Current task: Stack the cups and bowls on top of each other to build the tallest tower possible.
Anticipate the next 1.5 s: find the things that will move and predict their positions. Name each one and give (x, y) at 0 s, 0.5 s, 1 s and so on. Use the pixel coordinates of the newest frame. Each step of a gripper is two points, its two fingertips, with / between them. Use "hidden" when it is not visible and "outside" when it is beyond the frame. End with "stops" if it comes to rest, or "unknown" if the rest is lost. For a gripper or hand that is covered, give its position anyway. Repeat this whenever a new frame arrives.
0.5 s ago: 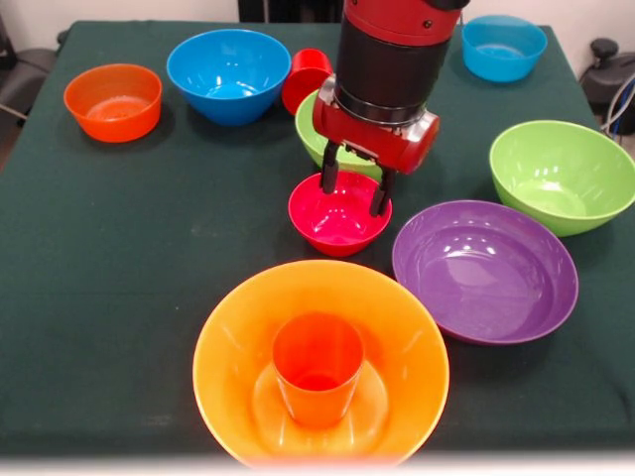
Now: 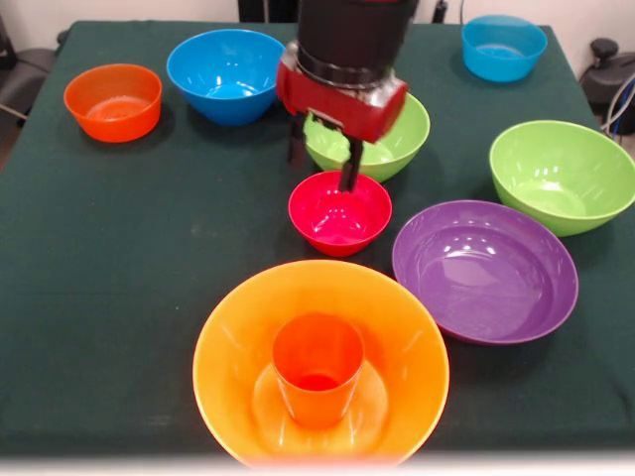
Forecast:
robot gripper: (293, 164)/(345, 190) (282, 142)/(332, 168) (286, 151)/(337, 175) (291, 163)/(341, 184)

